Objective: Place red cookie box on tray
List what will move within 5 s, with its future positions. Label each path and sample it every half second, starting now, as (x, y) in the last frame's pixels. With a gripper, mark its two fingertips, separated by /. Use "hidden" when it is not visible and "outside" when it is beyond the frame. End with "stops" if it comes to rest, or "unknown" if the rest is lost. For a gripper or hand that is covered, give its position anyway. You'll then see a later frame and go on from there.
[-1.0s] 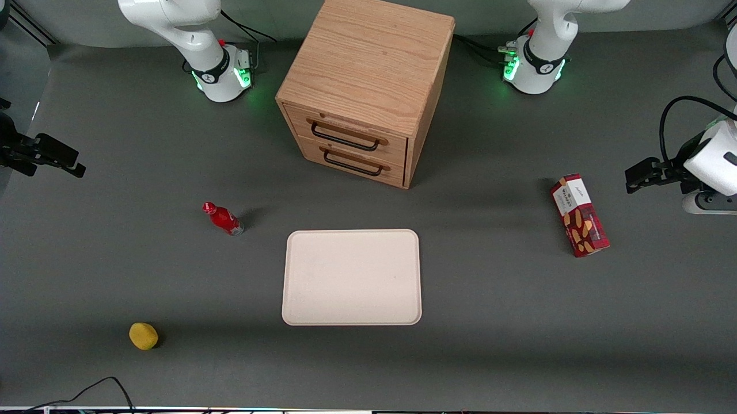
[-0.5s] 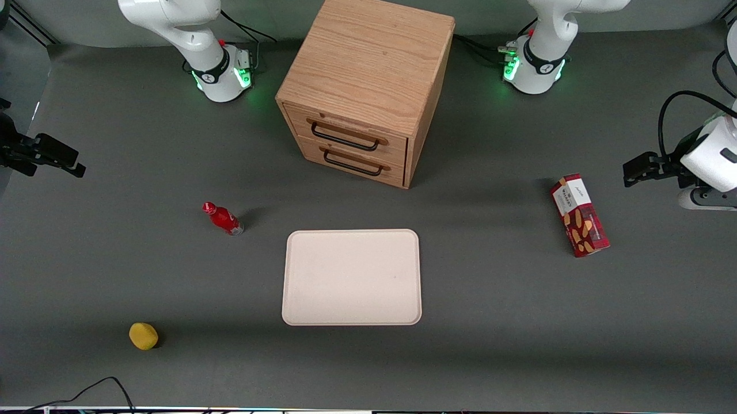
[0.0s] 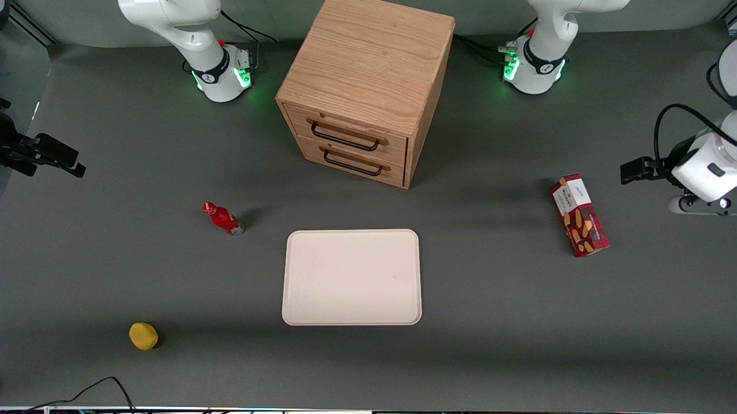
red cookie box: (580, 215) (580, 215) (580, 215) (580, 215) (580, 215) (576, 205) (569, 193) (527, 185) (485, 180) (451, 210) (417, 240)
gripper: (625, 179)/(672, 179) (613, 201)/(652, 198) (590, 213)/(624, 208) (574, 223)/(605, 217) (571, 222)/(597, 217) (576, 221)/(587, 219) (568, 199)/(579, 197) (566, 166)/(581, 163) (479, 189)/(492, 184) (423, 245)/(436, 239) (390, 255)/(404, 251)

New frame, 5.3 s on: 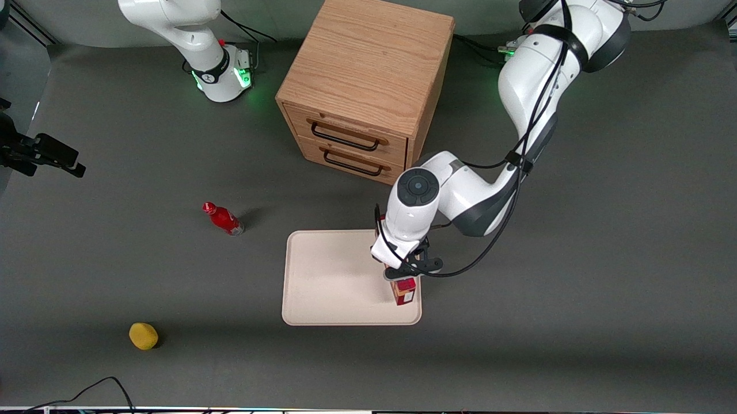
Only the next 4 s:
gripper: (390, 263)/(403, 260) (391, 270)/(403, 267) (392, 271)/(402, 269) (385, 274)/(414, 268) (406, 261)/(440, 254) (425, 221)/(464, 215) (491, 183)/(534, 181) (594, 152)/(641, 156) (621, 144)/(671, 149)

